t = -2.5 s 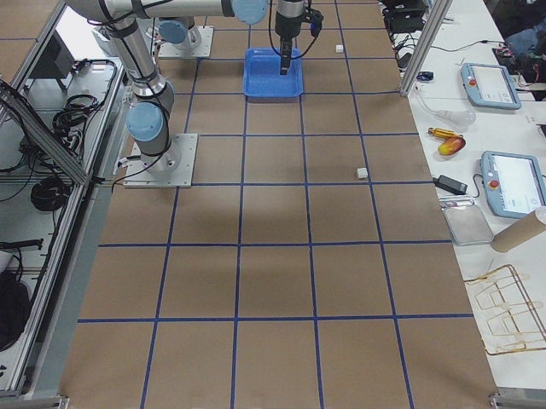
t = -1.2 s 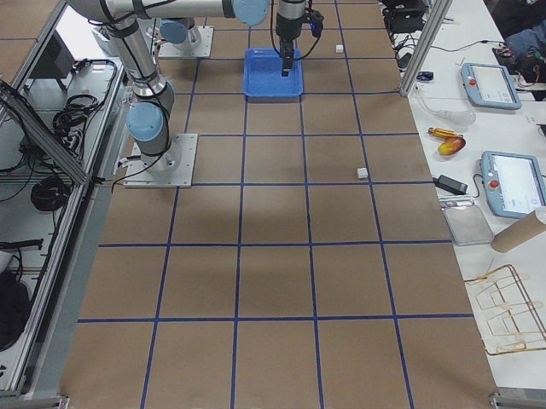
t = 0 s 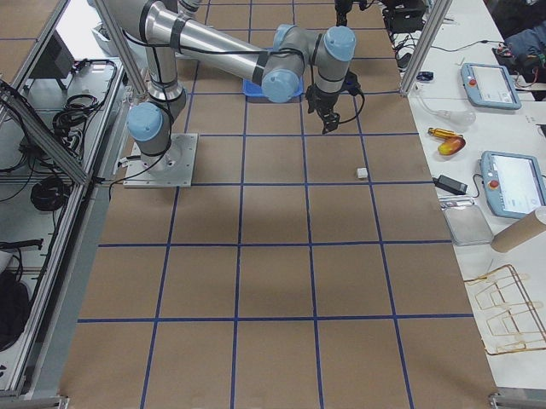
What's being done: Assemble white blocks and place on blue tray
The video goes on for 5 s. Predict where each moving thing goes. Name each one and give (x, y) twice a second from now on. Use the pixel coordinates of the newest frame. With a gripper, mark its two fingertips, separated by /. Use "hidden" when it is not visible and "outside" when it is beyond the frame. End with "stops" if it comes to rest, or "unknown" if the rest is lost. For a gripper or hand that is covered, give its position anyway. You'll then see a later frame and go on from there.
white block: hidden (340, 49) (340, 49) (337, 47) (326, 41) (310, 50) (293, 59) (279, 67) (276, 70) (273, 71) (270, 72)
robot's left gripper: (339, 28)/(341, 39) (338, 41)/(340, 52) (340, 47)/(342, 54) (342, 44)/(342, 48) (325, 38)/(325, 42) (298, 45)/(299, 50) (282, 59)/(282, 64) (280, 64)/(280, 69) (277, 66)/(277, 71) (271, 68)/(272, 73) (271, 65)/(271, 74)
robot's right gripper: (311, 113)/(324, 133) (322, 129)/(339, 147) (333, 147)/(352, 162) (346, 161)/(369, 169) (351, 175)/(374, 178) (351, 176)/(375, 177) (350, 178)/(373, 176) (350, 176)/(372, 174) (352, 177)/(373, 176) (356, 176)/(368, 175) (355, 171)/(364, 171)

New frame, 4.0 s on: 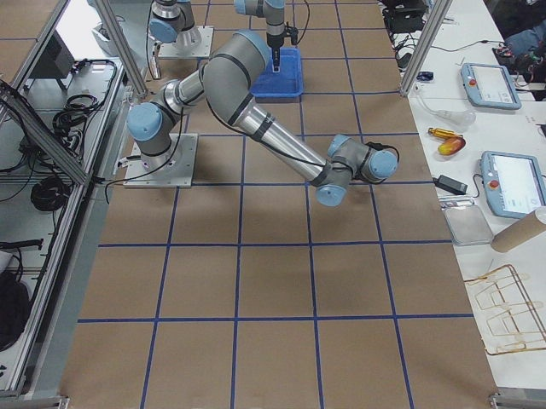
white block: hidden hidden hidden hidden hidden hidden hidden (291, 85) (283, 81) (275, 76) (273, 77)
robot's left gripper: (277, 66)/(277, 71) (271, 68)/(272, 73) (271, 65)/(271, 74) (278, 54)/(279, 65) (284, 39)/(284, 49) (279, 43)/(279, 51) (280, 45)/(280, 53) (281, 47)/(279, 54) (278, 54)/(278, 56) (274, 62)/(274, 62) (272, 65)/(272, 65)
robot's right gripper: (352, 177)/(373, 176) (356, 176)/(368, 175) (355, 171)/(364, 171) (356, 144)/(366, 144) (347, 113)/(355, 114) (325, 87)/(333, 89) (299, 88)/(307, 89) (284, 86)/(292, 86) (273, 78)/(281, 78) stops

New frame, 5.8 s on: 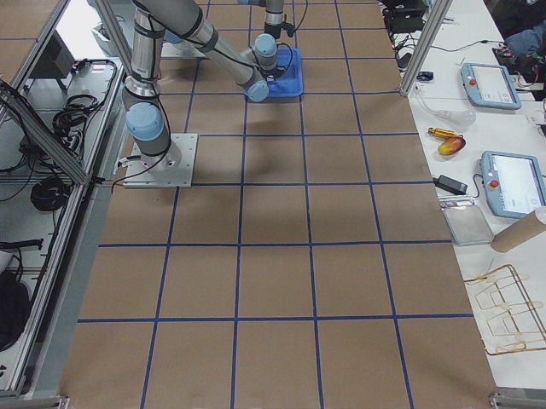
robot's left gripper: (270, 66)/(270, 66) (269, 68)/(269, 68) (269, 69)/(269, 69) (270, 69)/(270, 69) (270, 69)/(270, 69) (270, 69)/(270, 69) (270, 69)/(270, 69) (270, 69)/(270, 69) (271, 68)/(271, 68) (284, 54)/(284, 54) (294, 27)/(294, 28)
robot's right gripper: (267, 79)/(274, 79) (266, 80)/(274, 80) (265, 79)/(272, 79) (265, 79)/(272, 79) (264, 78)/(272, 78) (261, 75)/(272, 76) (259, 73)/(278, 75) (268, 74)/(286, 78) (283, 75)/(300, 85) (296, 73)/(308, 91) (296, 66)/(303, 86)

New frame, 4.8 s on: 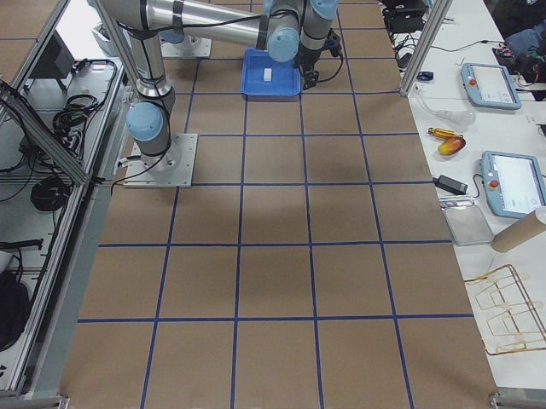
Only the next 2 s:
robot's left gripper: (291, 38)/(291, 38) (294, 11)/(294, 11) outside outside outside
robot's right gripper: (296, 69)/(305, 89) (295, 66)/(300, 86) (296, 68)/(294, 86) (293, 64)/(289, 81) (293, 63)/(289, 81)

